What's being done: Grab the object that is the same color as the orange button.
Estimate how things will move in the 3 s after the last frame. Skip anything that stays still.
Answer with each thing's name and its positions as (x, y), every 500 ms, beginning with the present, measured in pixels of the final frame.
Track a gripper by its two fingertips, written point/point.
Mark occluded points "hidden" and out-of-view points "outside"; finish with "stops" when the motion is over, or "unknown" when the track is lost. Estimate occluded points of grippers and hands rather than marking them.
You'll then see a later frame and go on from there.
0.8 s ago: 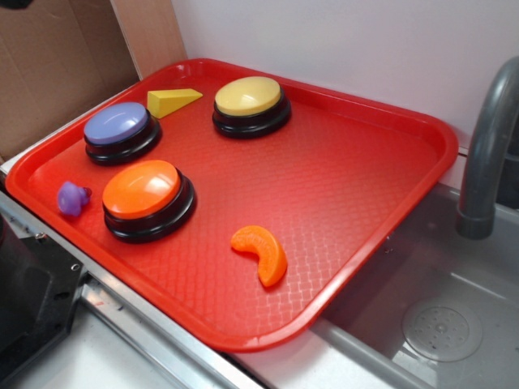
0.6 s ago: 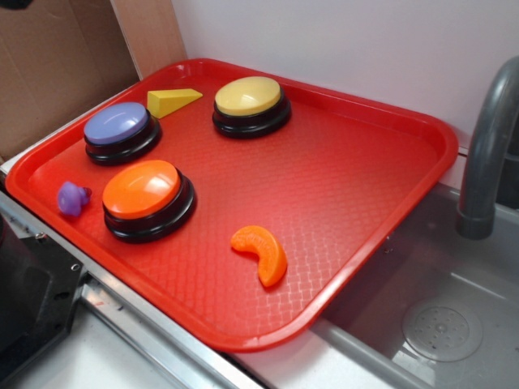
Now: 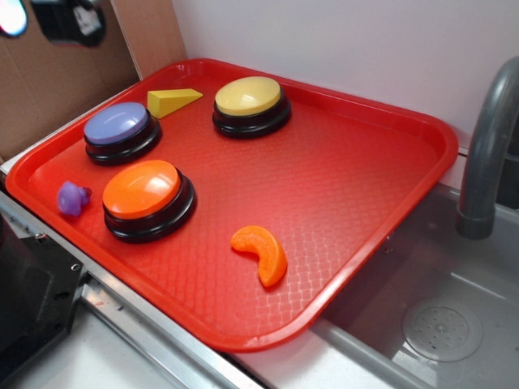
orange toy fruit slice: (263, 254) (263, 254) (263, 254) (263, 254) (256, 256) (239, 230) (217, 155)
robot's right gripper: (21, 38)/(83, 43) (126, 144)/(202, 138) (198, 222)/(275, 209) (227, 262)/(301, 248) (242, 270)/(295, 260) (242, 266)/(283, 261) (215, 162)/(253, 162)

